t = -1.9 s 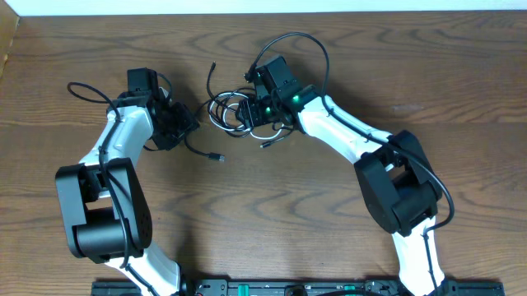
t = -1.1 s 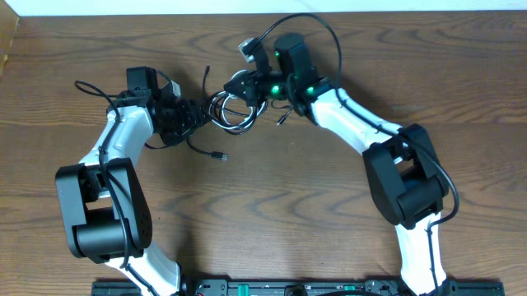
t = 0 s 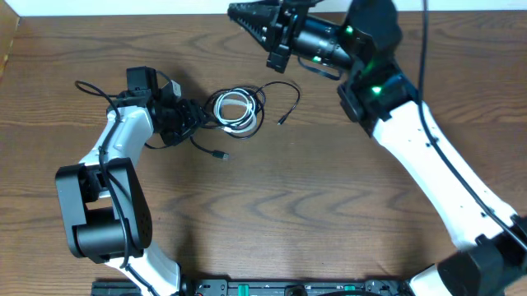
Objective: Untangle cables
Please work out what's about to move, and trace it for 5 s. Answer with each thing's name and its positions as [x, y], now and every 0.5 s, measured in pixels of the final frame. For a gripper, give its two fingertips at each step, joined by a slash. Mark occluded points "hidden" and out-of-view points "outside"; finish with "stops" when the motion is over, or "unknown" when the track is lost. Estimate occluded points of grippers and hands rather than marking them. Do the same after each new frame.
black cable bundle: [237, 113] [237, 113] [237, 113] [236, 114] [233, 115] [233, 115] [230, 116] [224, 124] [221, 129] stops
white cable: [235, 110] [236, 113] [236, 113] [236, 113] [235, 114] [235, 114] [232, 117] [230, 124] [226, 130] stops
robot's left gripper: [194, 129]/[210, 118] [194, 129]/[210, 118] [194, 129]/[210, 118] [194, 129]/[210, 118] [187, 130]/[205, 119] [189, 106]/[209, 98] [195, 108]/[196, 108] [191, 141]/[194, 140] [182, 139]/[192, 134] [191, 142]/[204, 137] [189, 144]/[202, 139]
robot's right gripper: [233, 13]/[233, 13] [254, 54]/[262, 49] [242, 83]/[250, 77] [257, 109]/[257, 108] [241, 119]/[244, 117] [234, 97]/[241, 93] [239, 101]/[247, 96] [246, 107]/[257, 101] [248, 112]/[258, 105] stops

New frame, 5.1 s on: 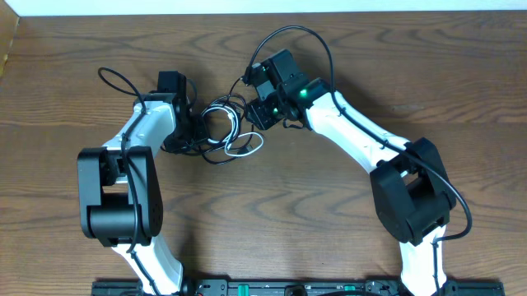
black cable bundle: [221, 129] [221, 129] [221, 129] [226, 129] [236, 129] [239, 131] [216, 137] [212, 136] [216, 134] stops
white cable: [226, 130] [226, 130] [226, 130] [235, 131] [257, 133] [271, 136] [257, 140] [257, 125] [245, 123] stops
robot's left gripper: [190, 145]/[203, 141] [188, 145]/[200, 141] [187, 144]/[199, 140] [186, 143]/[199, 139] [184, 146]/[196, 141] [188, 144]/[189, 143] [154, 157]/[155, 156] [156, 153]/[157, 152] [191, 141]/[203, 129] [201, 158]/[213, 146] [212, 164]/[224, 149]
robot's right gripper: [246, 117]/[258, 109] [233, 127]/[250, 115] [222, 133]/[248, 116] [237, 130]/[261, 116] [267, 125]/[289, 115] [271, 119]/[271, 119] [280, 124]/[280, 124] [292, 97]/[292, 97] [253, 99]/[253, 99] stops

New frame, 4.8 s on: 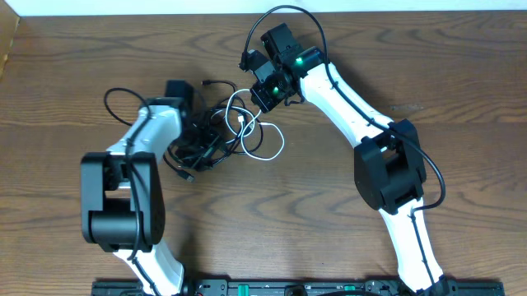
black cable bundle: [217, 134] [223, 134] [226, 134] [216, 134] [206, 135] [203, 132] [210, 126] [224, 115] [258, 93] stops
white cable: [244, 124] [249, 129] [253, 132] [247, 133] [242, 134] [241, 126] [246, 104] [258, 86] [286, 83] [276, 102] [250, 126]
robot's left gripper: [212, 165]/[224, 151] [215, 153]/[216, 152] [207, 136]/[208, 135] [189, 131]/[190, 130] [167, 131]/[168, 130] [166, 125]/[167, 124] [215, 93]/[215, 93] [181, 97]/[181, 97] [142, 126]/[143, 125] [162, 130]/[163, 129] [161, 132]/[162, 131]
robot's right gripper: [254, 100]/[254, 100] [255, 102]/[255, 102] [255, 102]/[255, 102] [255, 103]/[255, 103] [253, 112]/[253, 112] [272, 96]/[272, 96] [261, 55]/[261, 55] [289, 35]/[289, 35] [320, 44]/[320, 44] [283, 77]/[283, 77] [223, 133]/[223, 133]

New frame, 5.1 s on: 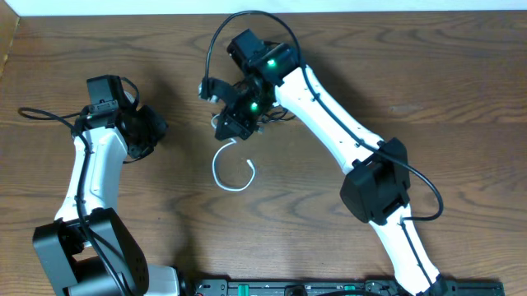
black cable bundle: [260, 95] [258, 98] [258, 98] [258, 98] [258, 98] [258, 98] [258, 98] [257, 137] [260, 160] [263, 164] [263, 164]
white cable: [243, 130] [252, 130] [270, 119] [280, 115] [286, 112] [286, 112] [286, 113] [291, 156] [289, 176] [285, 175] [285, 175]
robot's left gripper: [160, 132]/[161, 131] [159, 132]/[160, 131] [159, 132]/[160, 131] [159, 132]/[160, 131] [159, 131]/[160, 130] [159, 130]/[160, 129] [162, 129]/[163, 128] [162, 129]/[163, 128] [162, 132]/[167, 127] [199, 133]/[210, 129] [225, 142]/[245, 139]
robot's right gripper: [218, 137]/[218, 137] [238, 136]/[238, 136] [294, 124]/[294, 124] [326, 123]/[347, 111] [290, 50]/[306, 42] [267, 61]/[276, 57] [240, 89]/[249, 85] [248, 143]/[251, 142] [250, 144]/[260, 139] [259, 145]/[266, 144] [261, 142]/[270, 143]

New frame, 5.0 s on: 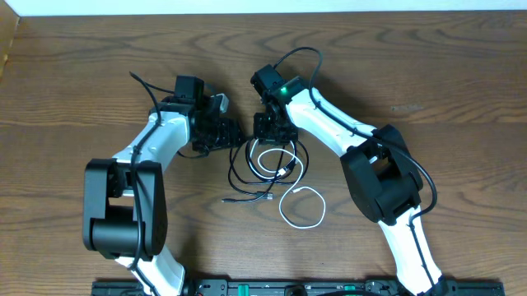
black cable bundle: [263, 164] [263, 164] [261, 160] [257, 157] [248, 151] [247, 138] [259, 136] [263, 135] [242, 151] [226, 166] [223, 171]
white cable: [285, 175] [285, 175] [281, 171] [277, 167] [279, 160] [302, 146] [319, 147] [327, 147] [304, 157] [284, 166] [279, 169]
robot's left gripper: [225, 142]/[245, 139] [228, 144]/[248, 141] [230, 140]/[253, 137] [212, 148]/[233, 145] [190, 162]/[208, 154] [180, 164]/[197, 154] [164, 166]/[180, 155] [163, 165]/[179, 154] [162, 164]/[180, 150] stops
robot's right gripper: [261, 142]/[270, 143] [261, 139]/[274, 141] [262, 136]/[279, 139] [257, 135]/[278, 135] [257, 144]/[281, 140] [287, 133]/[317, 126] [338, 113]/[374, 110] [318, 114]/[353, 111] [266, 127]/[297, 118] [228, 154]/[248, 141] [235, 123]/[264, 106]

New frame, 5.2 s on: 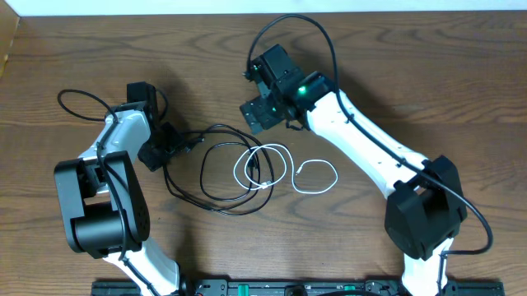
black cable bundle: [223, 171] [230, 160] [236, 161] [236, 161] [240, 163] [247, 163] [238, 154] [215, 139] stops
white cable: [279, 169] [282, 164] [283, 164] [283, 164] [284, 163] [287, 162] [280, 159] [259, 146] stops
robot's left gripper: [163, 163]/[180, 149] [174, 154]/[175, 153] [190, 150]/[192, 149] [185, 154]/[203, 142] [203, 155]/[223, 144] [206, 170]/[228, 161] [202, 139]/[216, 135] [168, 133]/[184, 125] [171, 134]/[201, 118] stops
robot's right gripper: [248, 118]/[281, 100] [273, 119]/[292, 111] [271, 142]/[292, 136] [278, 148]/[294, 144] [283, 145]/[286, 144] [274, 147]/[295, 142] [272, 148]/[298, 141] [263, 149]/[292, 139] [267, 159]/[291, 150] [260, 176]/[277, 168] [258, 189]/[263, 186]

